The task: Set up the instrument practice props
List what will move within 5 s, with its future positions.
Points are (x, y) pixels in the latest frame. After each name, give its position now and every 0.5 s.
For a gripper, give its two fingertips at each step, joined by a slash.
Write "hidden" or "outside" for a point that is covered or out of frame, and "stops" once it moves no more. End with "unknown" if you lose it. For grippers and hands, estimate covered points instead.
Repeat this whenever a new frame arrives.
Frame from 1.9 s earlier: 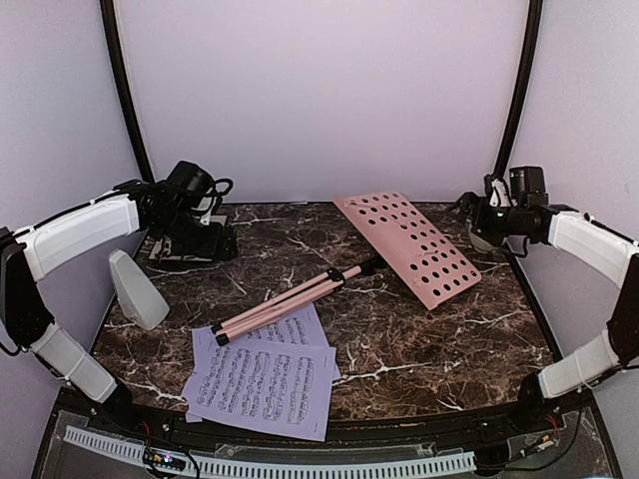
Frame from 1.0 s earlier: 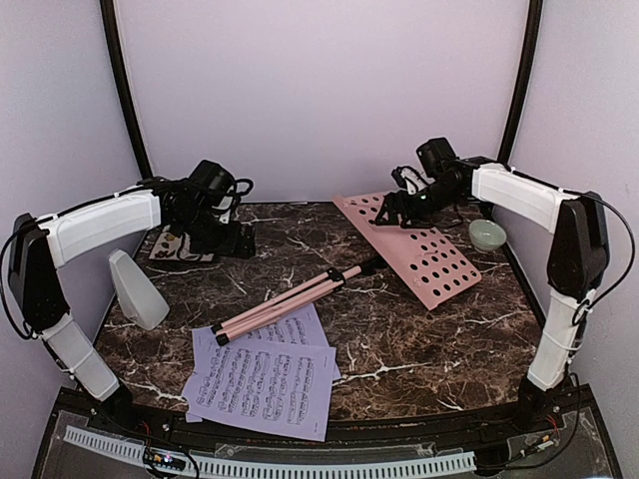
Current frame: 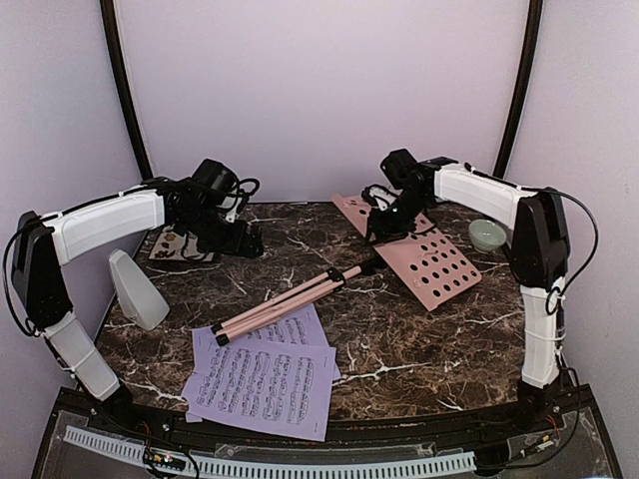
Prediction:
pink music stand: (374, 261) (375, 261) (377, 254) (391, 199) (394, 144) (384, 106) (378, 91) (372, 91) (366, 90) (357, 96) (357, 98)
lavender music sheet with torn edge: (261, 386) (255, 380) (249, 376) (253, 366) stops
lavender music sheet: (263, 357) (255, 352) (250, 347) (258, 344) stops
robot's left gripper: (226, 249)/(262, 253) (227, 247)/(263, 251) (229, 246)/(265, 249) (223, 227)/(260, 226) (222, 204)/(257, 200) (265, 206)/(296, 221) (292, 193)/(314, 208) (302, 180)/(314, 189) (305, 174)/(321, 186) (292, 181)/(308, 194) (285, 175)/(305, 188)
robot's right gripper: (366, 245)/(377, 244) (375, 251)/(376, 251) (377, 244)/(377, 243) (382, 189)/(382, 189) (386, 124)/(386, 124) (374, 101)/(374, 101) (370, 72)/(370, 72) (361, 85)/(361, 85) (351, 88)/(352, 88) (344, 94)/(345, 94) (344, 95)/(344, 95)

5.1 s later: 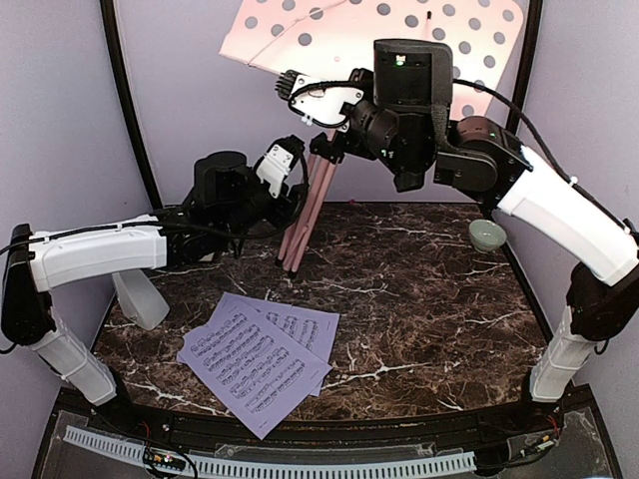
pink music stand: (357, 98) (365, 90) (375, 88) (377, 90) (375, 99) (368, 115) (371, 121) (358, 129) (350, 131) stops
robot's left gripper: (286, 173)/(305, 186) (297, 162)/(316, 178) (297, 156)/(321, 168) (316, 164)/(327, 174) (317, 177)/(323, 184) (311, 206)/(314, 213) (331, 212)/(339, 235) (323, 226)/(340, 256) (317, 229)/(338, 261) (315, 231)/(337, 263) (301, 238)/(321, 267)
robot's right gripper: (343, 95)/(343, 95) (345, 93)/(346, 93) (350, 87)/(350, 87) (353, 84)/(353, 84) (353, 83)/(353, 83) (354, 78)/(354, 78) (355, 97)/(355, 97) (345, 111)/(345, 111) (329, 118)/(339, 90) (333, 165)/(354, 108) (329, 256)/(355, 197)

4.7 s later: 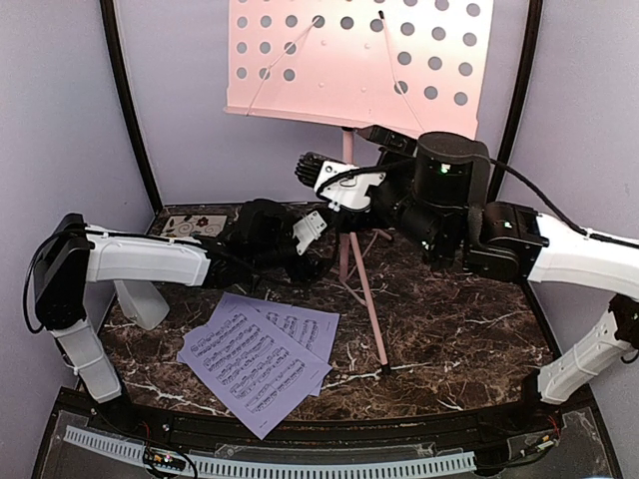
pink music stand: (350, 133) (350, 133) (350, 133) (350, 130) (349, 121) (350, 114) stops
lavender music sheet: (261, 343) (261, 343) (261, 343) (261, 343) (261, 343) (261, 343) (261, 343) (261, 343) (261, 343) (263, 342) (275, 336)
robot's left gripper: (312, 232)/(334, 264) (288, 238)/(308, 264) (292, 240)/(307, 258) (297, 243)/(303, 251) (299, 233)/(305, 240) (303, 221)/(308, 227) (293, 214)/(311, 231) (274, 215)/(301, 230) (242, 301)/(270, 308) (220, 341)/(250, 341) (247, 320)/(274, 321)
robot's right gripper: (331, 192)/(356, 132) (341, 303)/(367, 256) (350, 291)/(378, 271) (351, 266)/(360, 261) (358, 245)/(363, 243) (361, 229)/(365, 227) (348, 232)/(372, 218) (363, 235)/(395, 216) (350, 298)/(374, 275) (313, 329)/(334, 310) (308, 336)/(329, 319)

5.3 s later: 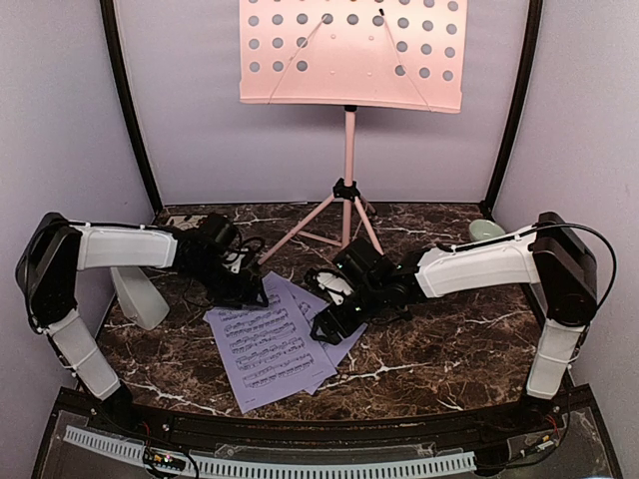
lavender music sheet with torn edge: (267, 345) (267, 345) (270, 352) (273, 360) (274, 360) (274, 360) (269, 373) (263, 372) (263, 372) (265, 362) (269, 350)
lavender music sheet: (288, 328) (288, 328) (284, 332) (280, 337) (280, 337) (280, 337) (279, 348) (281, 351) (281, 351) (281, 342) (281, 332)
robot's left gripper: (242, 305)/(267, 304) (259, 281)/(278, 282) (267, 288)/(280, 290) (234, 325)/(246, 327) (256, 289)/(275, 292) (258, 298)/(274, 303) (234, 326)/(251, 331) (268, 320)/(281, 334) (282, 329)/(292, 342) (284, 301)/(297, 309) (267, 294)/(284, 300)
robot's right gripper: (313, 337)/(333, 320) (308, 346)/(322, 332) (302, 359)/(307, 354) (335, 335)/(340, 330) (308, 320)/(315, 314) (308, 359)/(314, 353) (315, 313)/(321, 308) (327, 319)/(335, 314) (339, 338)/(347, 334) (339, 337)/(346, 332) (304, 364)/(312, 358)

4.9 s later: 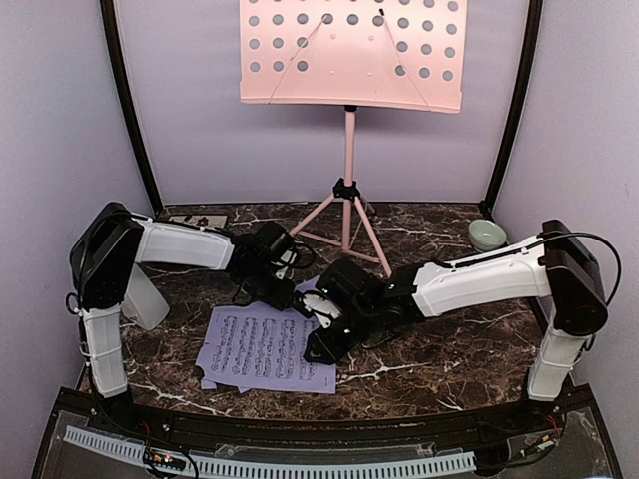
lavender music sheet with torn edge: (269, 350) (269, 350) (284, 342) (287, 349) (288, 349) (288, 349) (288, 349) (288, 349) (288, 344) (288, 337) (292, 291)
lavender music sheet: (281, 332) (281, 332) (289, 332) (291, 334) stops
robot's left gripper: (274, 297)/(289, 304) (241, 293)/(263, 297) (233, 307)/(253, 309) (239, 322)/(251, 322) (266, 288)/(277, 286) (285, 297)/(296, 295) (293, 305)/(304, 305) (295, 304)/(304, 304) (298, 304)/(304, 305) (301, 295)/(302, 295) (291, 246)/(291, 246)
robot's right gripper: (307, 358)/(315, 352) (317, 371)/(324, 366) (337, 344)/(344, 339) (333, 331)/(340, 325) (336, 329)/(343, 324) (336, 355)/(343, 351) (337, 354)/(343, 350) (337, 354)/(344, 349) (336, 350)/(343, 345) (340, 336)/(354, 326) (358, 289)/(389, 275)

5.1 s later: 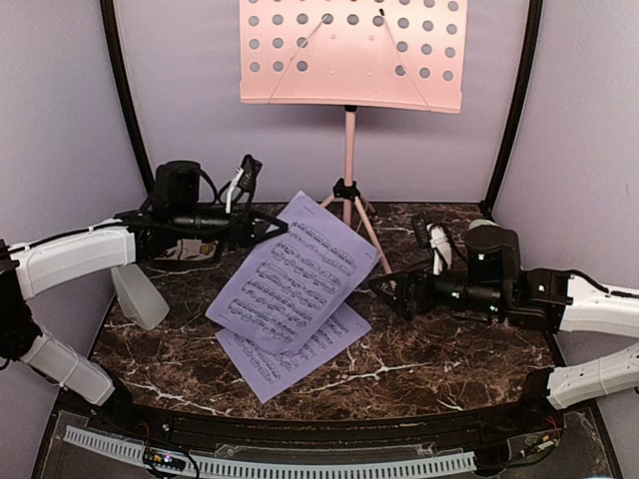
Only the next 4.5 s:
pink music stand: (350, 113) (350, 113) (350, 113) (350, 113) (350, 113) (350, 113) (350, 113) (349, 112) (349, 118) (348, 127)
lavender music sheet with torn edge: (293, 276) (301, 202) (317, 174) (344, 155) (416, 156) (467, 172) (471, 170) (471, 154) (455, 112) (429, 80)
robot's left gripper: (286, 228)/(286, 228) (276, 157)/(276, 157) (271, 117)/(271, 117) (269, 112)/(273, 113) (263, 206)/(279, 212) (321, 194)/(341, 202) (340, 166)/(360, 172) (353, 170)/(360, 173) (355, 178)/(361, 181) (357, 191)/(363, 195)
robot's right gripper: (371, 282)/(401, 271) (364, 266)/(393, 252) (348, 198)/(368, 191) (371, 153)/(371, 153) (438, 152)/(438, 152) (486, 165)/(486, 165) (493, 160)/(493, 160) (495, 145)/(495, 145) (488, 103)/(488, 103) (470, 65)/(470, 65)

